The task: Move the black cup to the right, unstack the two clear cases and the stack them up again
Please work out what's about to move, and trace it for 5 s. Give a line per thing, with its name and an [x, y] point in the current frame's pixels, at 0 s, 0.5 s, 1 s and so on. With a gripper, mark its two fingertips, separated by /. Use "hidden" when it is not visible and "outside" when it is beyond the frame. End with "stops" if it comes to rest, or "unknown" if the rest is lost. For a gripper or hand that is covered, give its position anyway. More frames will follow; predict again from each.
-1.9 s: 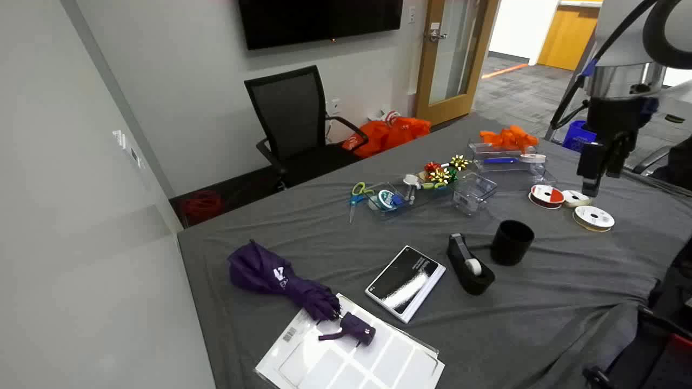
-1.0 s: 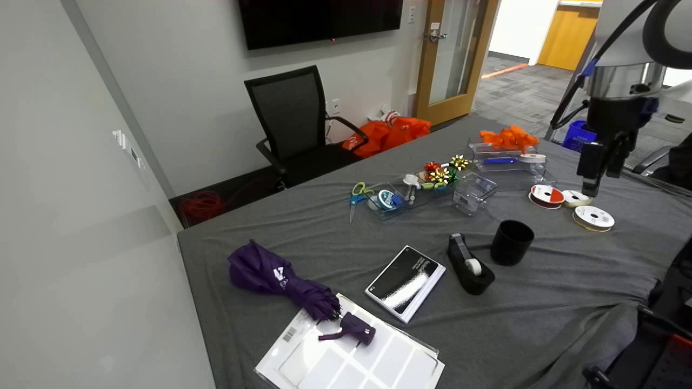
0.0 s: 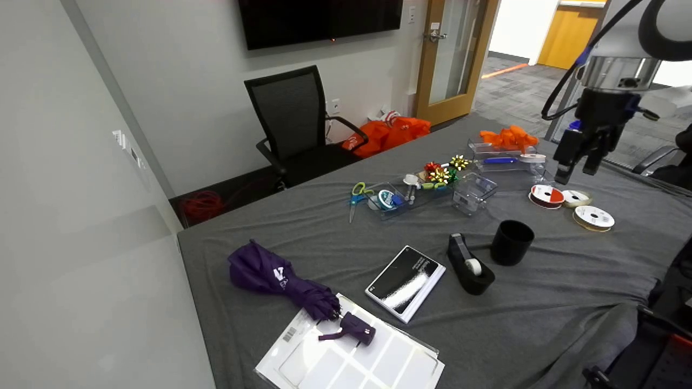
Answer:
black cup: [511, 242] [511, 242] [511, 242] [511, 242] [511, 242] [511, 242] [511, 242] [509, 238] [518, 231] [545, 211] [573, 195]
gripper: [587, 171]/[562, 180] [570, 171]/[541, 174] [551, 192]/[520, 192] [550, 211]/[519, 211] [551, 225]/[520, 226] [546, 229]/[516, 230] [534, 234]/[516, 235] [524, 234]/[522, 234] [527, 231]/[525, 231] [547, 209]/[546, 209] [588, 184]/[586, 185]

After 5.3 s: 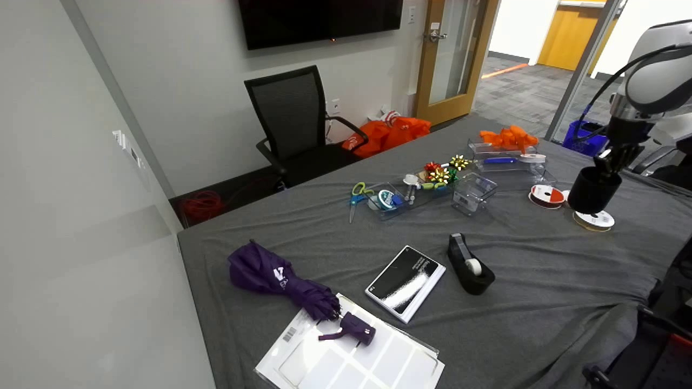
black cup: [594, 190] [589, 191] [586, 192] [569, 195] [564, 198] stops
gripper: [607, 182]/[605, 183] [601, 183]/[599, 184] [599, 183]/[597, 184] [583, 191]/[581, 191] [578, 191]/[576, 192] [576, 195]/[574, 195] [581, 194]/[574, 196] [593, 183]/[576, 189] [599, 171]/[578, 178] [566, 161]/[545, 165] [562, 161]/[541, 165]

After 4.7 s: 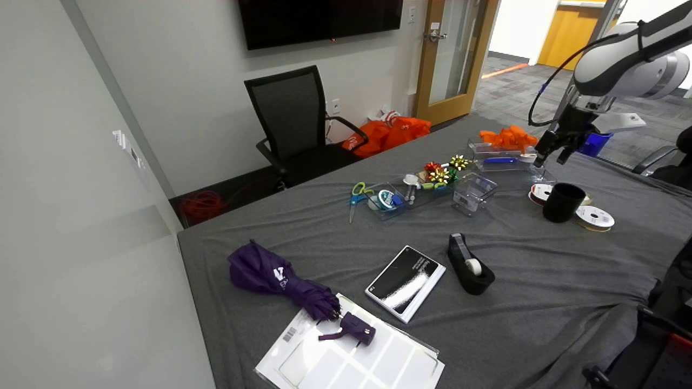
clear plastic case: [475, 191] [475, 191] [475, 191] [475, 191] [475, 191] [475, 191] [474, 191] [471, 189] [475, 190] [493, 190] [512, 197]
gripper: [560, 162]/[539, 165] [557, 161]/[535, 164] [532, 153]/[509, 153] [514, 156]/[492, 157] [505, 166]/[484, 169] [501, 178]/[482, 182] [493, 181]/[485, 184] [488, 181]/[487, 182] [489, 181]/[488, 182] [508, 179]/[507, 179] [527, 183]/[527, 183]

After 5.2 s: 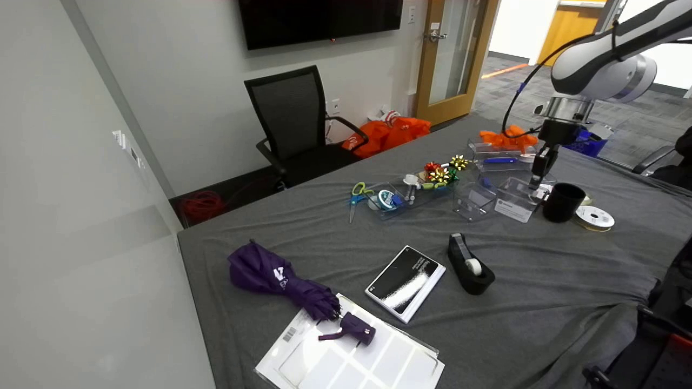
clear plastic case: [519, 200] [517, 213] [516, 221] stops
gripper: [534, 188]/[533, 188] [531, 201]/[530, 201] [531, 212]/[530, 212] [534, 208]/[528, 211] [532, 187]/[521, 193] [514, 167]/[498, 169] [497, 171]/[476, 170] [495, 177]/[475, 178] [494, 184]/[476, 187] [486, 189]/[479, 190] [482, 189]/[481, 189]

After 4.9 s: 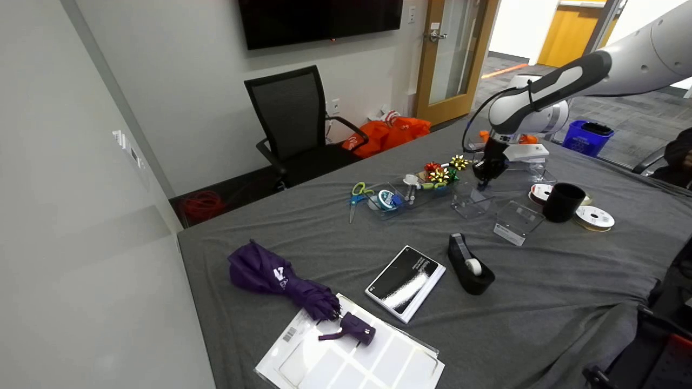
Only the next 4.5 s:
clear plastic case: [472, 202] [480, 198] [488, 194] [498, 190] [517, 191] [530, 194] [532, 203] [531, 206] [528, 205] [524, 204]
gripper: [482, 189]/[481, 189] [484, 188]/[484, 188] [496, 184]/[495, 184] [504, 178]/[504, 178] [526, 177]/[526, 177] [541, 180]/[540, 181] [539, 193]/[538, 193] [536, 193]/[536, 193] [534, 191]/[533, 191] [532, 187]/[531, 187]

